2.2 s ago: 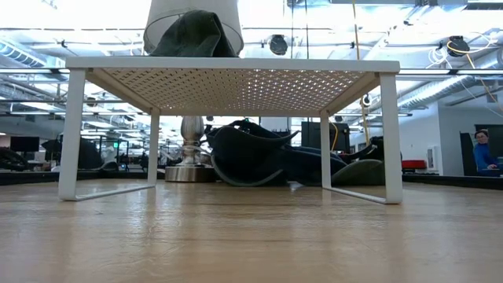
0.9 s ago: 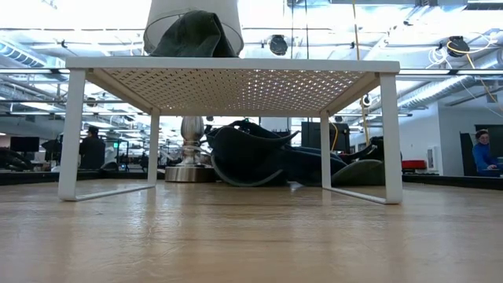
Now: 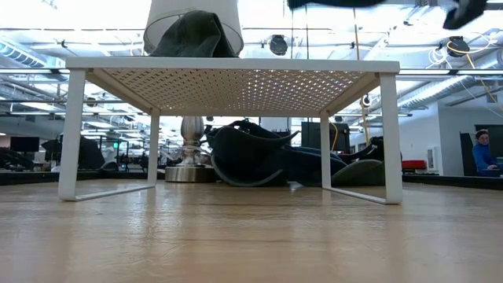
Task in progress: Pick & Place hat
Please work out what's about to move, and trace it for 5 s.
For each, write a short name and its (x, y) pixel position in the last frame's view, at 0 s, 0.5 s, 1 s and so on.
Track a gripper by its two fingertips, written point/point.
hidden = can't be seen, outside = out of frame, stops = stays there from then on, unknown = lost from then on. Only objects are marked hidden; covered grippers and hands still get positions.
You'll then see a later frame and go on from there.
navy blue cap: (338, 2) (351, 25) (339, 34) (318, 41) (290, 48) (277, 51) (269, 50) stops
black robot gripper: outside (410, 0)/(410, 3) (395, 15)/(395, 20) (374, 30)/(374, 37) (354, 46)/(358, 57) (348, 55)/(354, 67) (350, 53)/(361, 77) (359, 51)/(368, 81) (369, 52)/(376, 86) (373, 65)/(382, 96) (376, 97)/(391, 121)

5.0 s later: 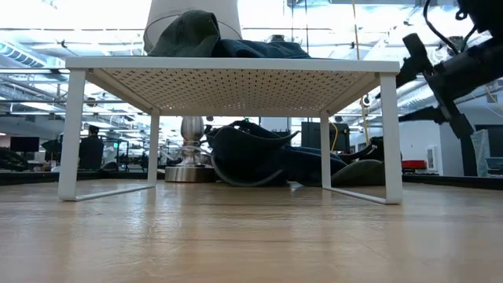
olive green cap: (363, 167) (363, 167) (363, 167) (363, 167) (366, 163) (370, 157) (370, 138) (362, 96) (355, 55) (338, 16) hidden
dark cap with curved brim: (251, 155) (251, 155) (251, 155) (251, 155) (257, 155) (264, 155) (269, 155) stops
navy blue cap: (307, 165) (307, 165) (307, 165) (307, 165) (317, 164) (330, 162) (338, 161) (337, 163) stops
black robot gripper: (376, 97)/(391, 121) (385, 126)/(398, 149) (370, 144)/(386, 163) (352, 158)/(367, 169) (358, 160)/(369, 168) (369, 160)/(377, 165) (375, 143)/(379, 147) (371, 101)/(374, 105) (366, 59)/(370, 63) outside outside

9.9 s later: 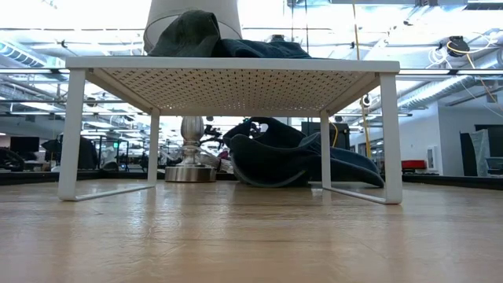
olive green cap: hidden hidden hidden hidden hidden hidden hidden (191, 2) (170, 11) (158, 23) (156, 27)

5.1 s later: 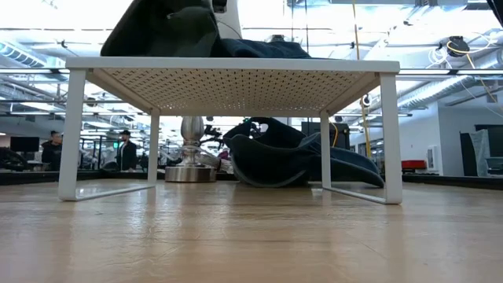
olive green cap: (156, 28) (158, 26) (160, 25) (157, 26) (137, 32) (141, 29) (149, 31) (161, 34) (171, 37) stops
olive green cap: (189, 35) (190, 36) (190, 37) (190, 37) (191, 38) (191, 38) (192, 38) (196, 39) (206, 39) stops
black robot gripper: (164, 14)/(168, 17) (167, 11)/(170, 14) (169, 7)/(173, 10) (168, 8)/(172, 11) (157, 22)/(161, 26) (168, 19)/(172, 23) (202, 23)/(206, 28) (226, 24)/(228, 33) (241, 39)/(246, 45) (238, 34)/(249, 48) (235, 28)/(254, 50)

